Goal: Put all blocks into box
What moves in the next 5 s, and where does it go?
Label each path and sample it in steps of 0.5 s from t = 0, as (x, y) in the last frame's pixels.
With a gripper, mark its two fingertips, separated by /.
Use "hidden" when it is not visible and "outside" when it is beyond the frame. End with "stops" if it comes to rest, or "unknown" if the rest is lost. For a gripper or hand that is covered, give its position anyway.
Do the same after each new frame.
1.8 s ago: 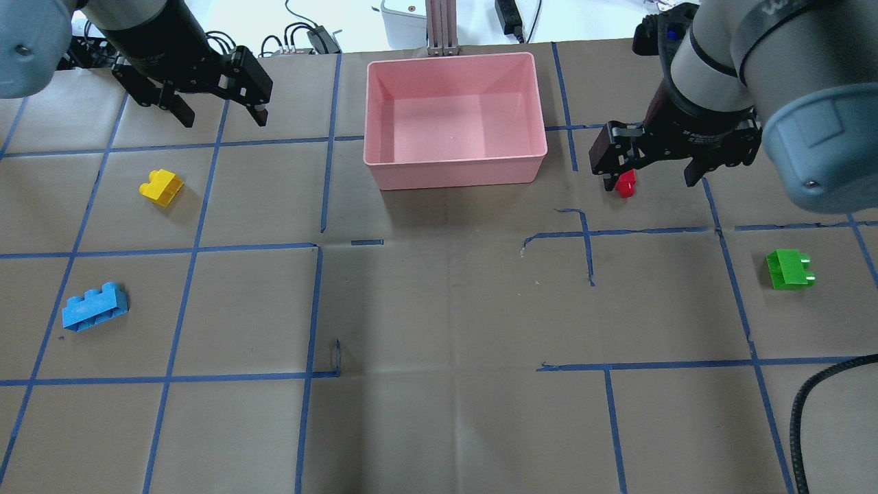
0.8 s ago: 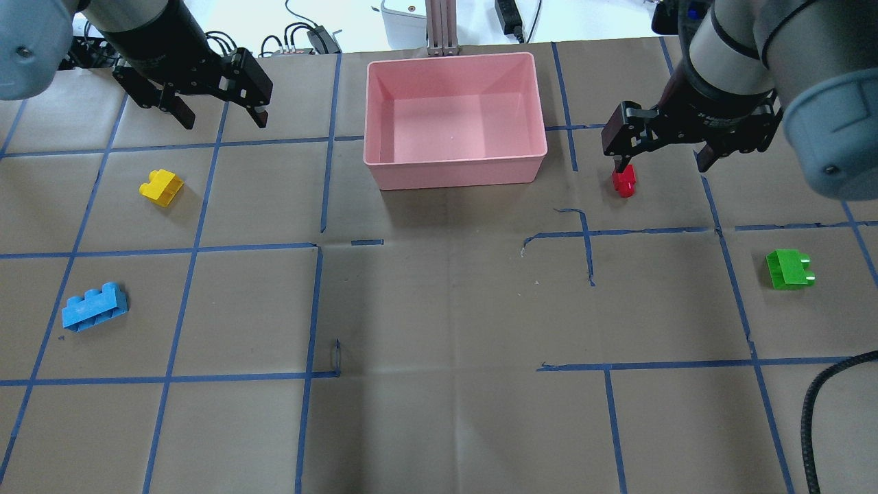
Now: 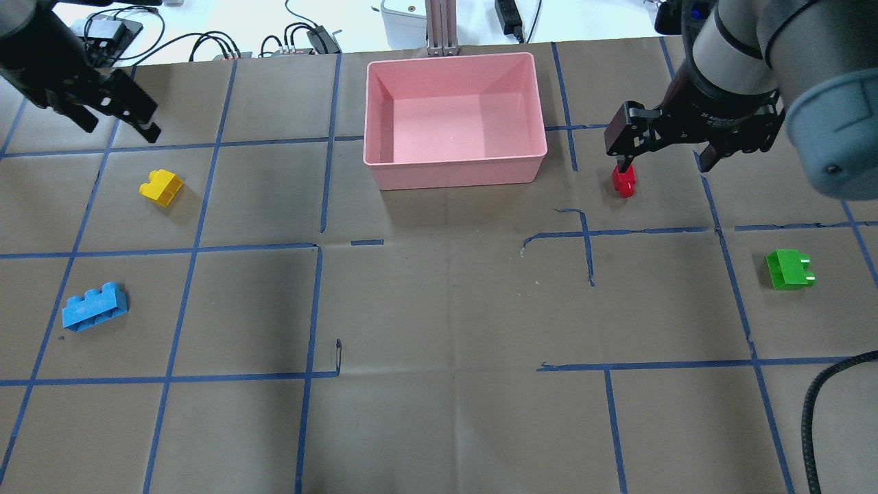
robot's left gripper: (98, 131)/(156, 139) outside/(27, 208) outside/(5, 255) outside/(1, 276) (5, 239)/(12, 285) (51, 258)/(59, 303) (83, 273)/(91, 316) (94, 278)/(101, 321) (104, 281)/(109, 324) (107, 286)/(112, 327) (100, 290)/(104, 318)
robot's right gripper: (623, 167)/(698, 167) (621, 172)/(696, 171) (621, 175)/(695, 174) (620, 175)/(694, 174) (618, 179)/(691, 179) (616, 186)/(689, 185) (642, 178)/(714, 172) (776, 189)/(845, 182) (805, 223)/(864, 224) (792, 240)/(845, 243) (773, 266)/(823, 269)

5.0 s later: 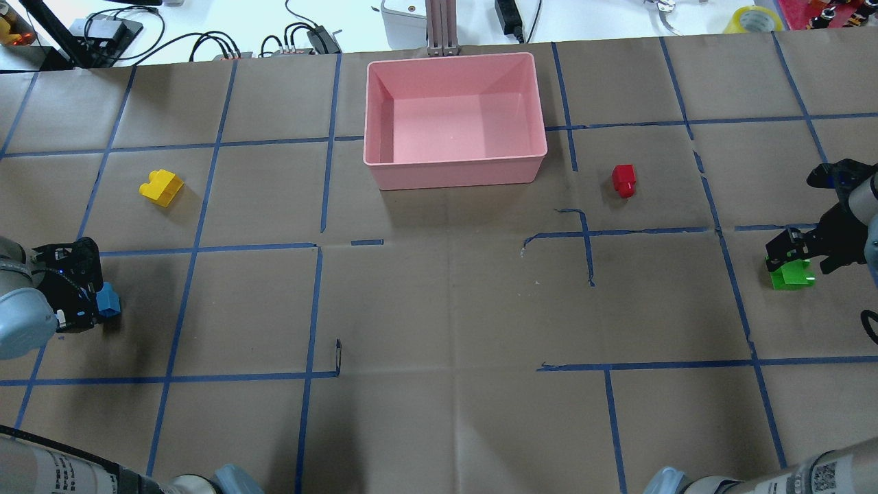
blue block: (89, 305) (66, 276) (65, 232) (118, 148) (226, 74) (354, 67) (379, 100) (404, 133) (413, 144) stops
green block: (790, 269) (790, 269) (790, 269) (790, 269) (792, 269) (823, 239) (810, 185) (796, 132) (736, 106) (641, 96) (522, 87)
robot's left gripper: (100, 290)/(104, 318) (68, 265)/(81, 292) (70, 198)/(94, 217) (103, 127)/(135, 132) (215, 68)/(249, 67) (338, 67)/(372, 65) (386, 104)/(418, 102) (381, 100)/(424, 98) (317, 54)/(368, 48) (193, 58)/(245, 57) (84, 93)/(130, 102)
robot's right gripper: (773, 266)/(823, 269) (774, 265)/(826, 267) (770, 268)/(819, 270) (770, 272)/(816, 273) (777, 273)/(812, 274) (805, 243)/(842, 243) (833, 173)/(874, 170) (794, 127)/(836, 121) (704, 110)/(746, 107) (558, 102)/(597, 106) (462, 86)/(496, 92)

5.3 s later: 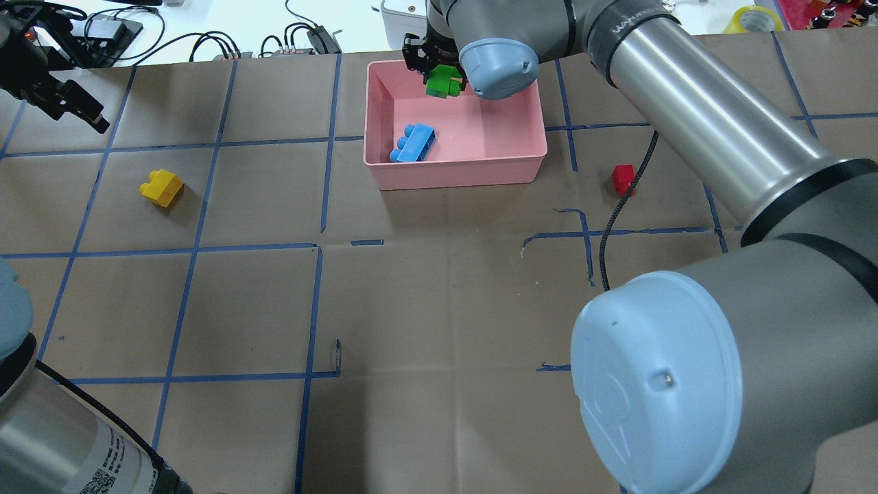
green block: (443, 81) (452, 129) (465, 134) stops
yellow block: (162, 188) (162, 188) (162, 188) (162, 188) (162, 188) (160, 186) (159, 157) (160, 114) (226, 80) (375, 79) (413, 109)
red block: (624, 180) (624, 180) (624, 180) (624, 180) (624, 180) (624, 180) (623, 179) (622, 177) (630, 156) (650, 107) (654, 82)
robot's left gripper: (64, 118)/(106, 129) (107, 151)/(145, 156) (127, 168)/(163, 176) (141, 179)/(175, 190) (149, 183)/(180, 195) (153, 184)/(178, 195) (137, 161)/(159, 171) (131, 99)/(158, 107) (242, 69)/(272, 70) (370, 85)/(401, 80) (394, 104)/(427, 98)
robot's right gripper: (430, 80)/(463, 86) (423, 77)/(472, 83) (515, 73)/(569, 71) (621, 99)/(673, 94) (609, 149)/(658, 145) (596, 172)/(641, 169) (605, 181)/(647, 180) (608, 180)/(631, 180) (620, 153)/(638, 153) (638, 105)/(658, 104) (639, 83)/(660, 82)

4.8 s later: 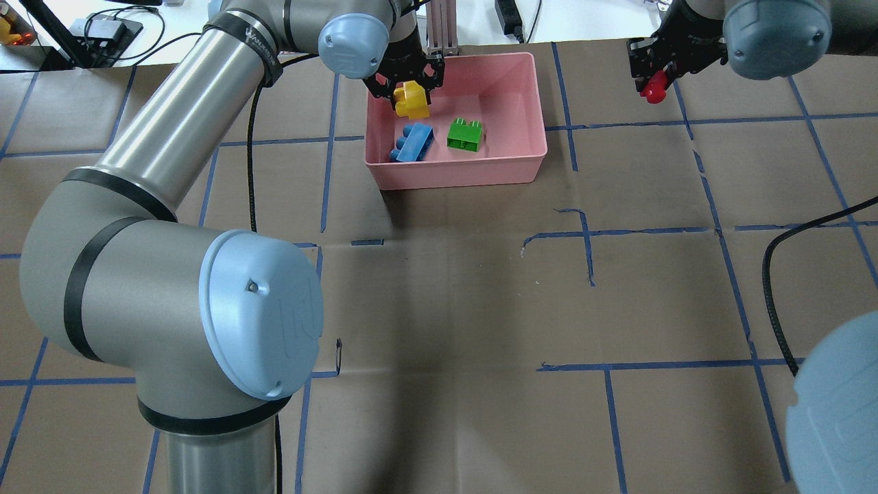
yellow block: (410, 99) (416, 119) stops
red block: (656, 86) (643, 74) (604, 70) (535, 83) (461, 102) (439, 161) stops
robot's left gripper: (394, 103)/(424, 98) (372, 86)/(419, 78) (286, 63)/(338, 58) (221, 102)/(282, 99) (205, 150)/(271, 149) (201, 151)/(265, 156) (200, 146)/(265, 150) (200, 135)/(265, 139) stops
robot's right gripper: (640, 87)/(661, 86) (633, 74)/(654, 73) (583, 71)/(604, 72) (486, 85)/(505, 88) (453, 90)/(488, 95) (451, 83)/(501, 90) (510, 93)/(569, 97) (556, 135)/(625, 136) (563, 165)/(634, 167) (564, 181)/(636, 183) (566, 184)/(637, 186)

